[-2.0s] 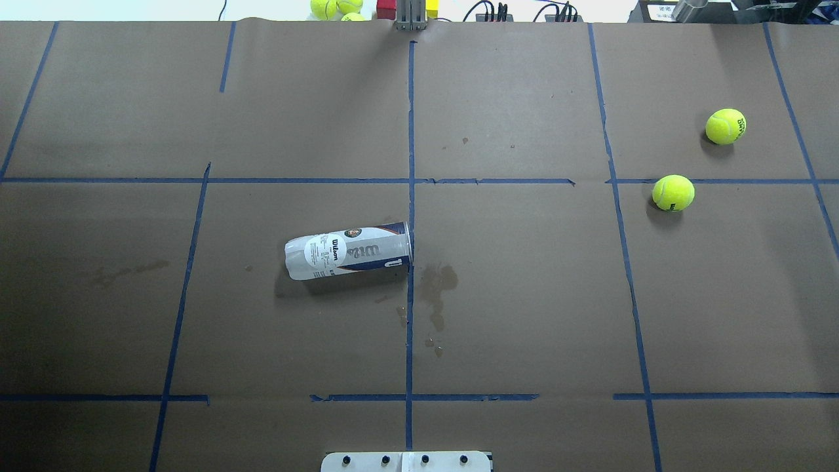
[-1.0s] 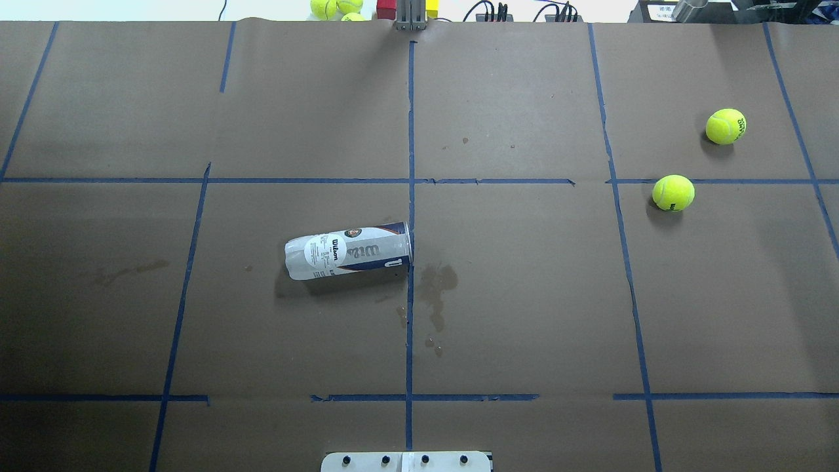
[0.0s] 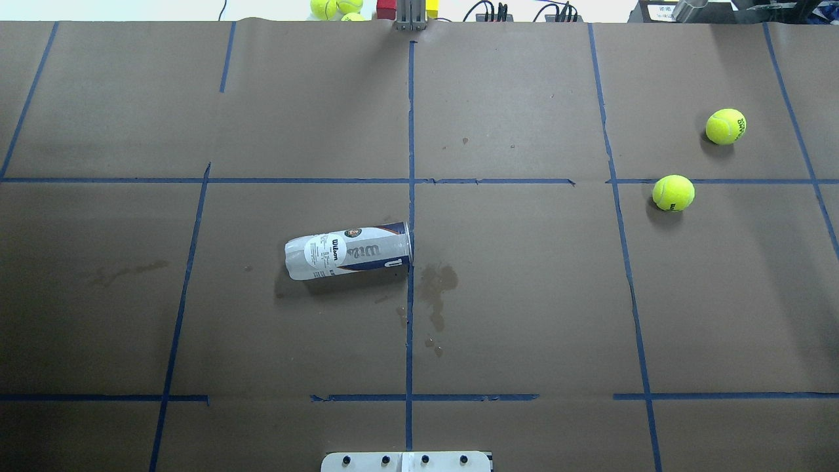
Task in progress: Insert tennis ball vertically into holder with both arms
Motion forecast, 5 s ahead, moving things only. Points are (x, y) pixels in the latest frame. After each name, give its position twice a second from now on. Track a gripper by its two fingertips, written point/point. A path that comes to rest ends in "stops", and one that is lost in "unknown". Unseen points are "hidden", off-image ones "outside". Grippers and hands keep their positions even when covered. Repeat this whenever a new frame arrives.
robot's left gripper: outside (40, 55)/(69, 100) (177, 80)/(195, 128) (276, 119)/(298, 168) (346, 158)/(372, 210) (372, 184)/(393, 235) (377, 203)/(392, 253) (384, 216)/(396, 266) (386, 223)/(396, 272) (387, 227)/(397, 276) (393, 230)/(403, 279)

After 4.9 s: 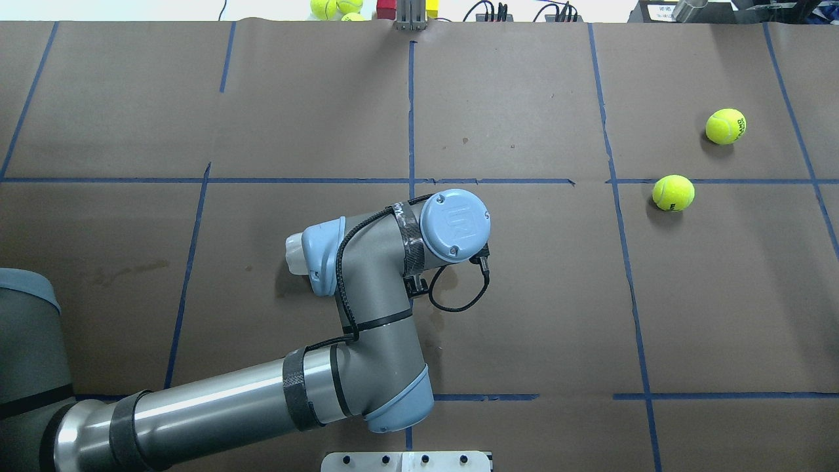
clear tennis ball can: (349, 246) (351, 237) (348, 245) (347, 244) (347, 244) (347, 245) (349, 248) hidden hidden (416, 170) (417, 159)
robot's left gripper: (392, 231)/(402, 280) (398, 226)/(407, 274) (407, 218)/(416, 267) (398, 219)/(408, 268) (393, 221)/(401, 269) (390, 225)/(397, 271) (390, 228)/(397, 270) (411, 209)/(418, 248) (449, 152)/(463, 189) (457, 124)/(480, 160) (443, 111)/(469, 147)

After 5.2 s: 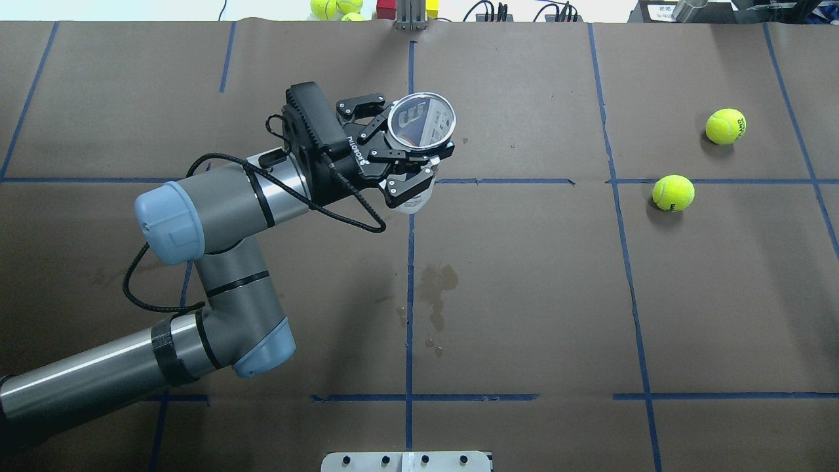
clear tennis ball can: (417, 153) (397, 160) (388, 173) (401, 206) (400, 207) (396, 217) (393, 218) stops
robot's left gripper: (431, 108)/(456, 146) (401, 119)/(425, 154) (396, 140)/(422, 176) (406, 166)/(432, 201) (404, 166)/(431, 202) (401, 166)/(430, 204) (398, 166)/(428, 205) (390, 170)/(420, 209) (388, 174)/(418, 212) stops

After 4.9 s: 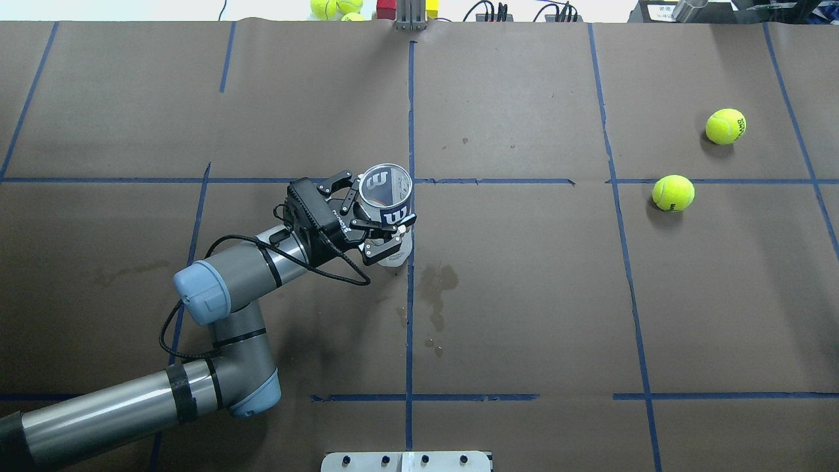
yellow tennis ball: (673, 193) (673, 193) (673, 193) (673, 193) (673, 193) (673, 193) (673, 193) (673, 193) (662, 184) (622, 165) (557, 154)
robot's right gripper: outside outside outside (811, 157)/outside (703, 158)/(748, 142) (673, 169)/(714, 153) (657, 187)/(696, 170) (651, 200)/(688, 182) (649, 197)/(676, 184) (611, 165)/(642, 153) (529, 154)/(569, 149)

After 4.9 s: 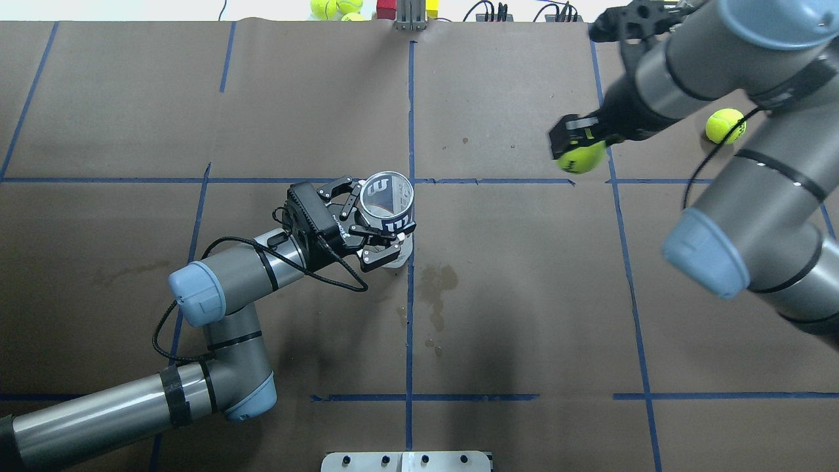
yellow tennis ball: (578, 149) (478, 171) (397, 173) (377, 170) (386, 222) (391, 254) stops
robot's right gripper: (555, 154)/(594, 147) (438, 170)/(484, 168) (355, 172)/(403, 172) (350, 169)/(397, 167) (359, 172)/(416, 169) (354, 171)/(418, 168) (353, 170)/(419, 166) (407, 145)/(473, 139) (515, 105)/(575, 92) (623, 84)/(676, 59) (693, 67)/(733, 39)

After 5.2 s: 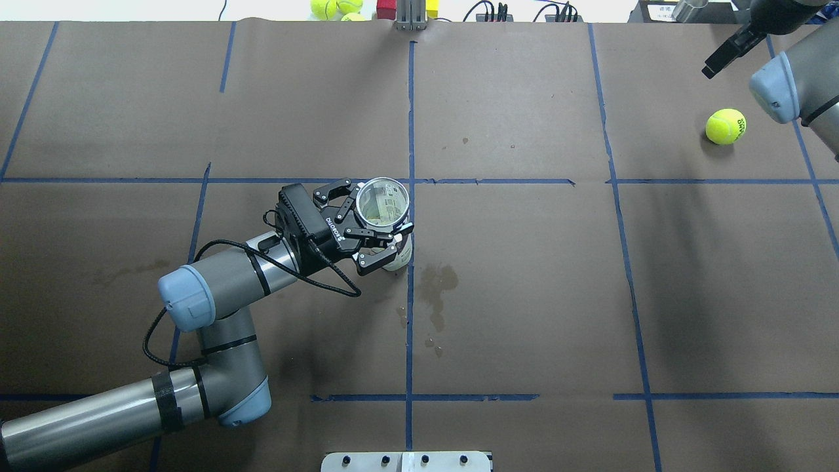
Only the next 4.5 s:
yellow tennis ball: (725, 126) (725, 126) (725, 126) (725, 126) (725, 126) (721, 122) (702, 101) (657, 77) (575, 90) (488, 130)
robot's right gripper: (706, 75)/(742, 47) (725, 104)/(758, 77) (722, 117)/(754, 91) (714, 136)/(746, 110) (714, 144)/(746, 118) (713, 142)/(740, 121) (692, 119)/(715, 103) (649, 92)/(675, 78) (558, 109)/(590, 98) (471, 149)/(512, 140)

